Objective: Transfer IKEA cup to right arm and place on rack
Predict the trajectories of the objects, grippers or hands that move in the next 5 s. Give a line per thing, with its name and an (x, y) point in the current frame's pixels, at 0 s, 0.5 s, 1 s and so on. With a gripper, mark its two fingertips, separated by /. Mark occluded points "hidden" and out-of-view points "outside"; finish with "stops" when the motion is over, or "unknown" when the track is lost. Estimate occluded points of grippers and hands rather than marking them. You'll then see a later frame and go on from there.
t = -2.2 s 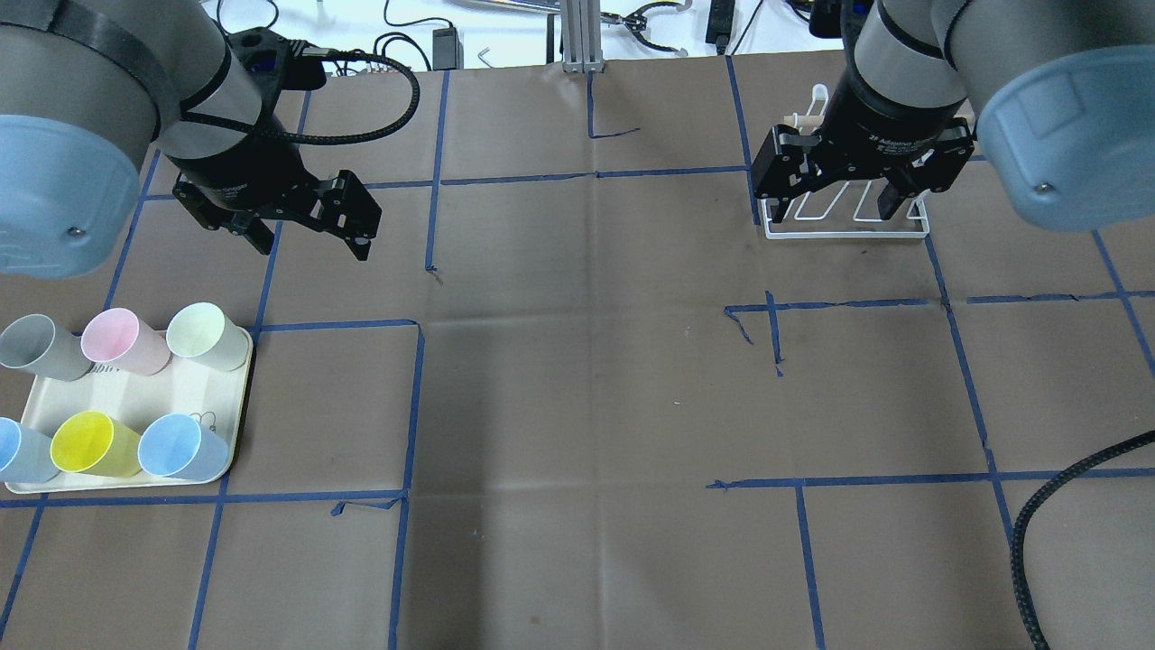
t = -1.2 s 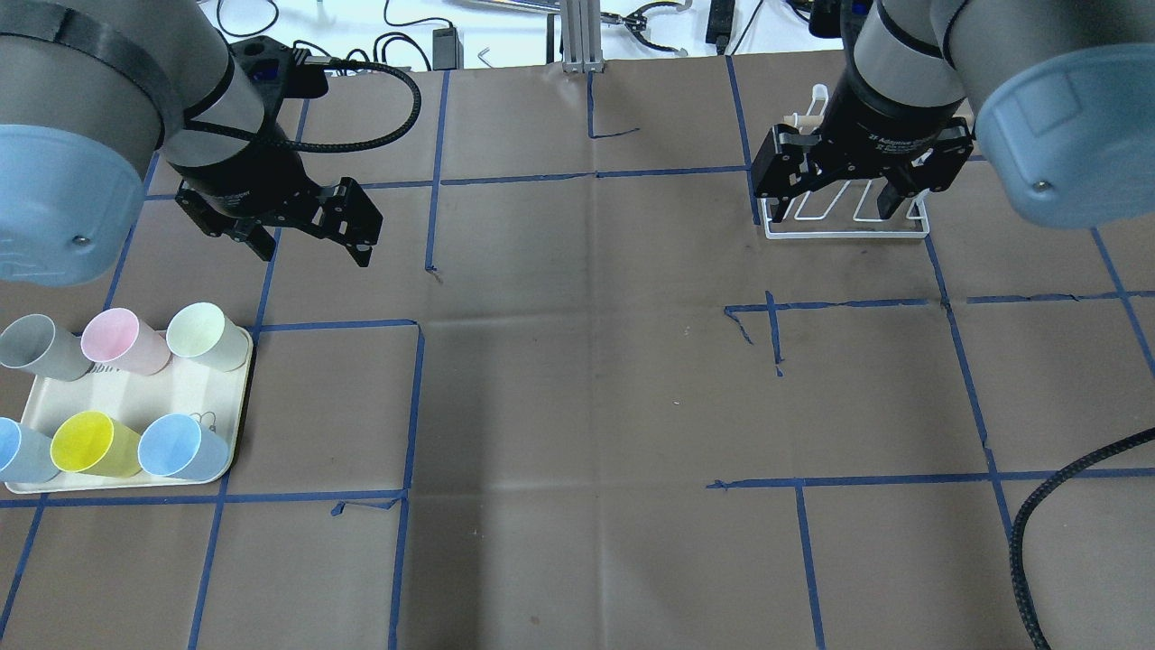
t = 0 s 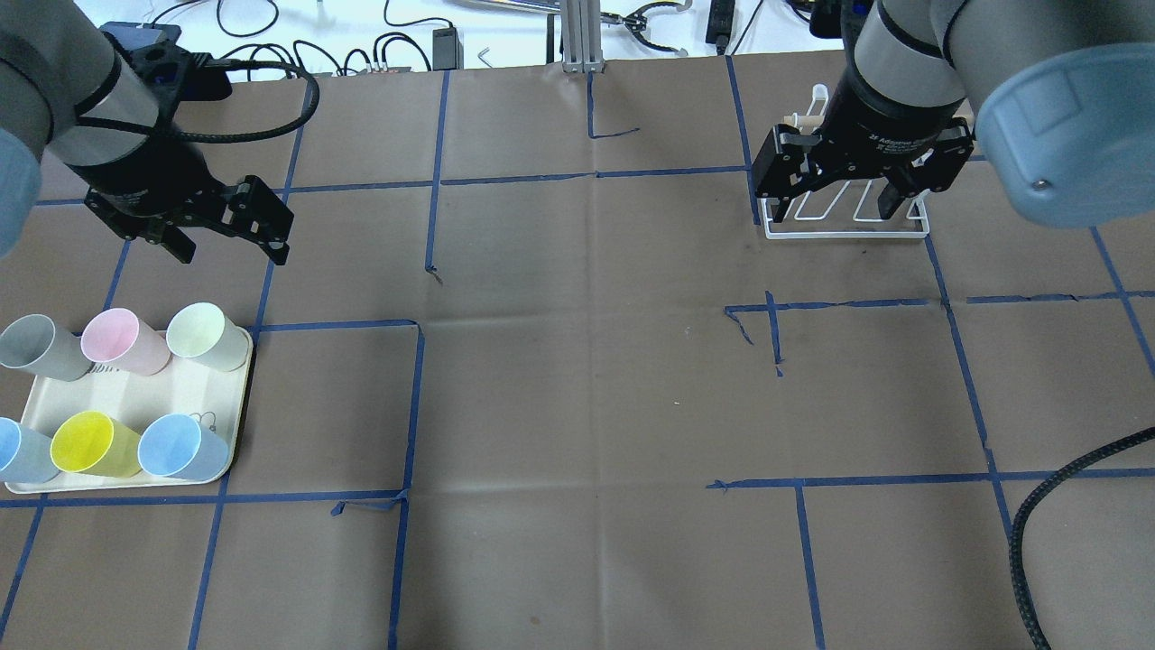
white cup: (208, 338) (208, 338) (208, 338) (208, 338) (208, 338) (208, 338) (208, 338) (196, 340) (167, 327) (129, 302) (151, 257)
robot's left gripper: (196, 257)/(282, 258) (116, 282)/(198, 283) (106, 298)/(183, 298) (157, 319)/(226, 319) (184, 328)/(249, 327) (192, 333)/(254, 333) (210, 338)/(240, 338) (219, 336)/(221, 336) (192, 328)/(194, 328) (136, 280)/(138, 280) (134, 247)/(136, 247)
robot's right gripper: (778, 215)/(875, 212) (778, 215)/(875, 212) (778, 215)/(875, 213) (778, 215)/(875, 213) (778, 215)/(875, 213) (778, 216)/(875, 214) (778, 216)/(875, 214) (778, 216)/(875, 214) (767, 189)/(860, 189) (714, 155)/(795, 179) (657, 131)/(714, 189)

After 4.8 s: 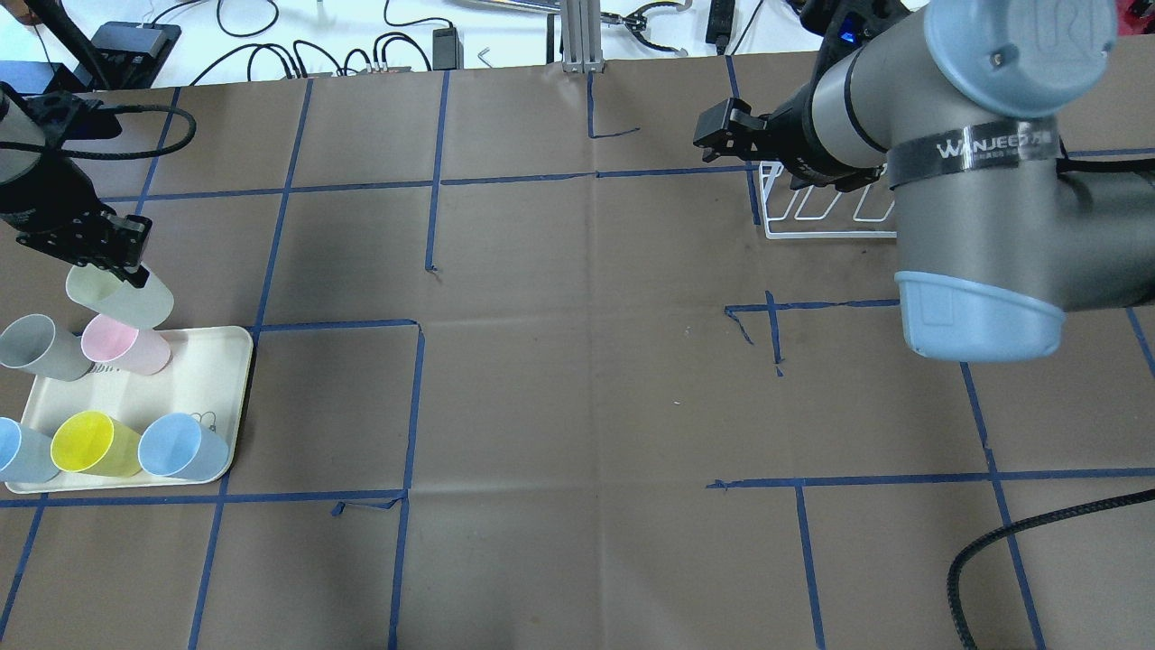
white cup: (119, 292) (191, 213) (264, 134) (332, 89) (398, 94) (455, 112) (495, 132) (519, 143) (525, 144) stops
robot's left gripper: (120, 259)/(122, 259) (183, 216)/(184, 216) (256, 138)/(257, 138) (333, 74)/(334, 74) (396, 105)/(397, 106) (460, 139)/(461, 140) (481, 151)/(482, 152) (514, 167)/(515, 169) stops
robot's right gripper: (678, 141)/(746, 185) (648, 123)/(687, 195) (649, 110)/(659, 198) (646, 135)/(649, 219) (646, 142)/(650, 224) (680, 137)/(682, 217) (672, 138)/(676, 218) (605, 160)/(620, 239) (567, 163)/(585, 240) (565, 141)/(582, 222) (553, 128)/(569, 209)

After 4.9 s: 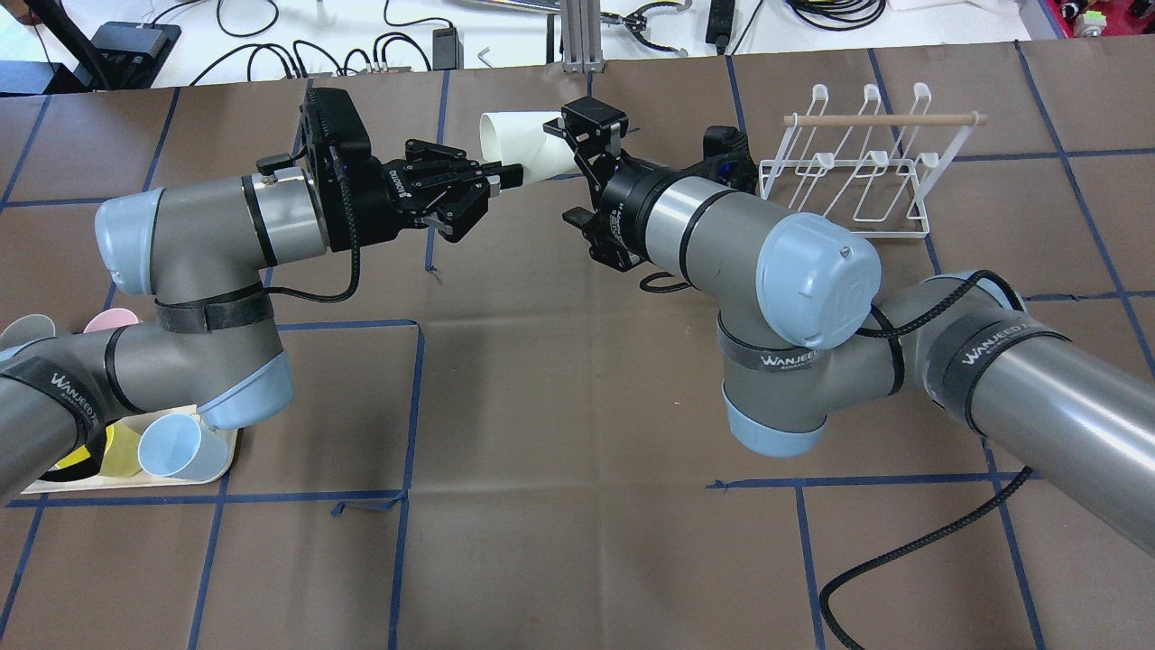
white cup: (529, 146) (530, 146) (531, 146) (531, 146) (531, 147) (531, 148) (531, 148) (530, 148) (527, 145) (576, 115) (676, 84)
robot's left gripper: (520, 170)/(521, 171) (521, 170)/(522, 172) (522, 171)/(523, 172) (522, 170)/(523, 172) (522, 170)/(523, 171) (521, 168)/(522, 169) (515, 156)/(525, 170) (485, 137)/(519, 185) (410, 117)/(450, 159) (327, 108)/(382, 132) (291, 87)/(357, 98)
robot's right gripper: (556, 129)/(572, 210) (550, 120)/(562, 202) (539, 110)/(552, 192) (529, 103)/(542, 184) (536, 101)/(548, 179) (536, 110)/(545, 169) (535, 109)/(545, 168) (534, 109)/(543, 168) (533, 103)/(543, 162) (589, 65)/(607, 119) (667, 32)/(698, 74)

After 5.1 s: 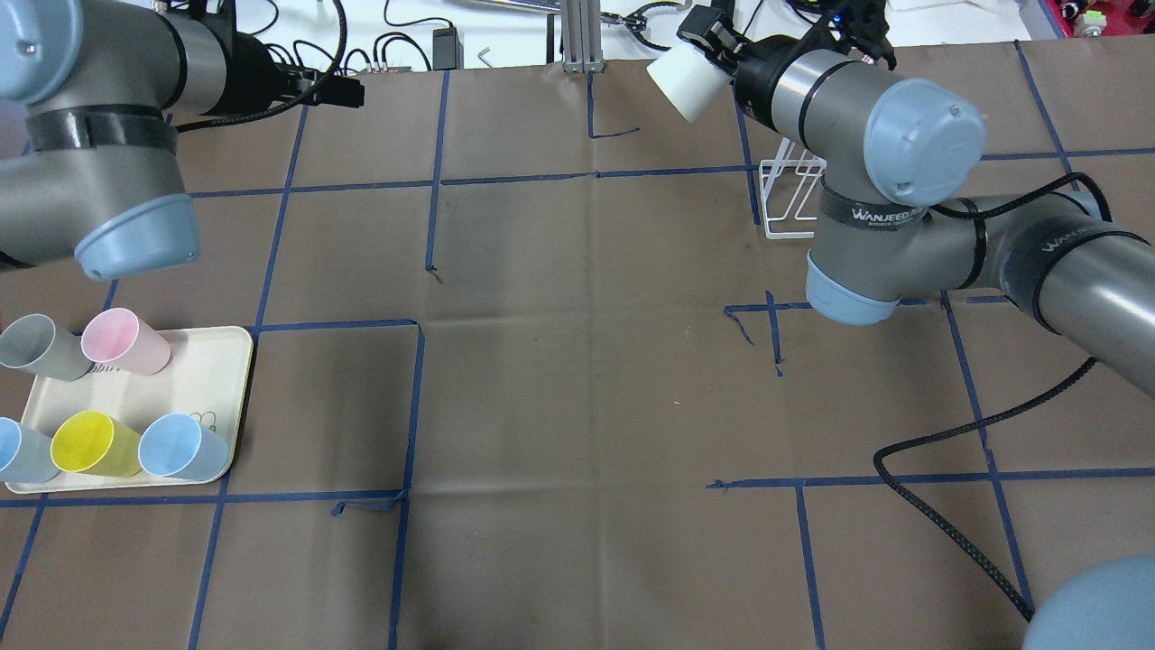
white cup: (689, 79) (751, 68) (792, 48) (828, 34) (823, 69) (821, 91) (815, 102) (810, 113) stops
robot's left gripper: (290, 85)/(358, 95) (263, 135)/(346, 133) (242, 222)/(333, 215) (225, 254)/(318, 248) (130, 267)/(222, 259) (78, 342)/(164, 335) (104, 385)/(184, 380) (141, 421)/(215, 415) (155, 447)/(226, 442) (159, 460)/(230, 455) (172, 464)/(227, 461)
robot's right gripper: (677, 30)/(709, 70) (732, 23)/(779, 36) outside outside (804, 25)/(852, 16) (802, 49)/(849, 41) (797, 56)/(858, 46) (793, 47)/(860, 36) (783, 15)/(854, 1) outside outside/(747, 23)

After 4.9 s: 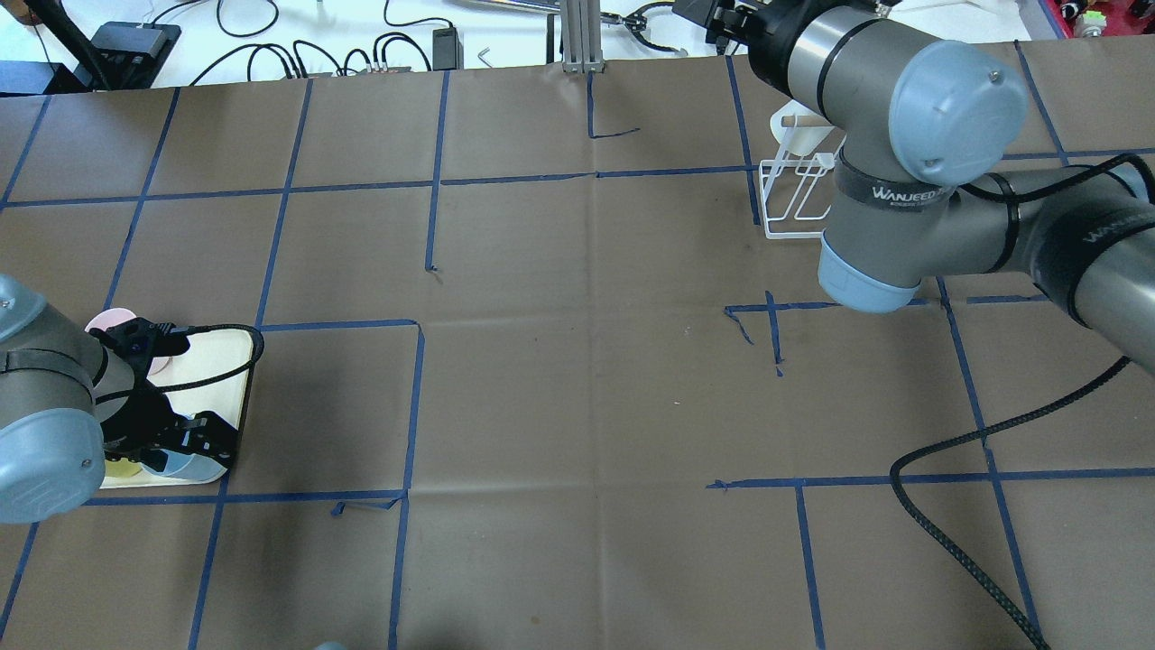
light blue cup: (182, 448) (176, 450) (156, 430) (127, 383) (97, 305) (131, 260) (225, 149) (304, 64) (381, 60) (421, 76) (449, 109)
robot's left gripper: (167, 464)/(229, 459) (193, 465)/(209, 464) (189, 451)/(191, 451) (138, 385)/(141, 384) (112, 301)/(114, 301) (178, 228)/(179, 228) (260, 114)/(261, 113) (332, 69)/(333, 69) (402, 85)/(403, 86) (424, 122)/(425, 123) (449, 159)/(450, 161)
robot's right gripper: outside/(754, 16) outside/(703, 52) (668, 6)/(682, 88) (670, 14)/(679, 95) (674, 11)/(682, 93) (673, 18)/(683, 99) (673, 24)/(682, 104) (672, 29)/(682, 108) (660, 40)/(671, 119) (618, 61)/(628, 142) (588, 72)/(595, 156)

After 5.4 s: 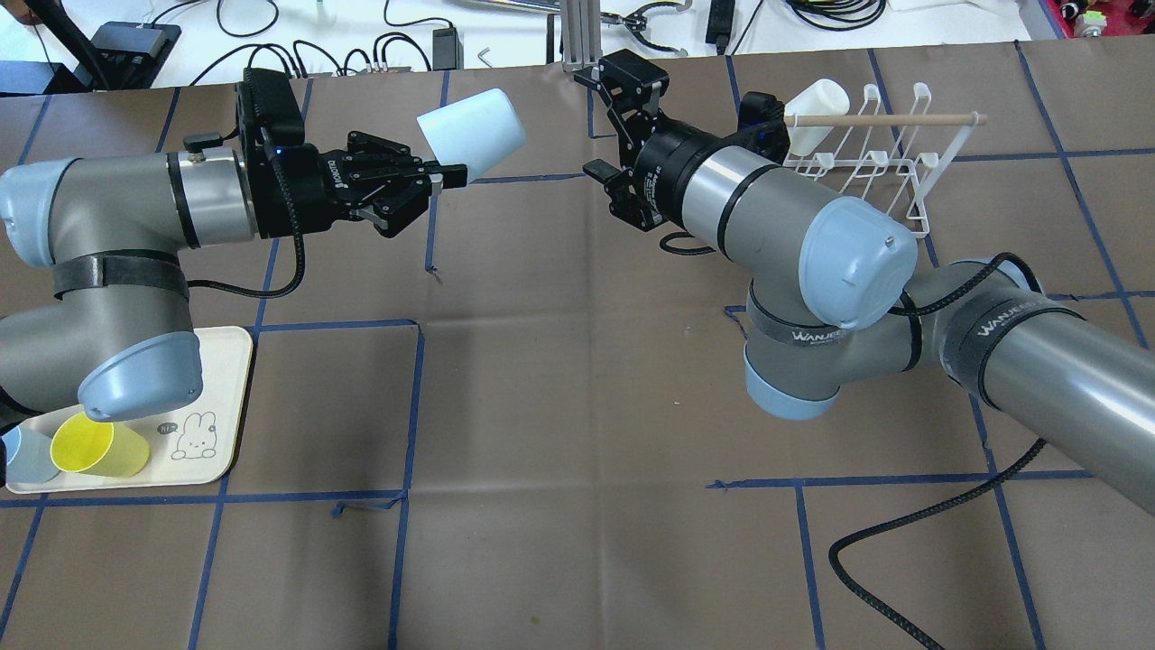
light blue cup: (473, 135) (493, 148) (487, 147) (481, 151) (484, 156) (489, 159) stops
robot's left gripper: (465, 170)/(466, 172) (485, 185)/(485, 186) (484, 182)/(485, 183) (475, 188)/(476, 189) (479, 192)/(480, 194) (487, 195)/(489, 197) stops
robot's right gripper: (584, 76)/(590, 160) (561, 75)/(570, 160) (561, 90)/(572, 171) (575, 95)/(587, 178) (561, 102)/(575, 183) (537, 100)/(553, 181) (528, 104)/(545, 183) (509, 100)/(528, 179) (501, 104)/(521, 181) (500, 109)/(519, 180) (499, 116)/(514, 172)

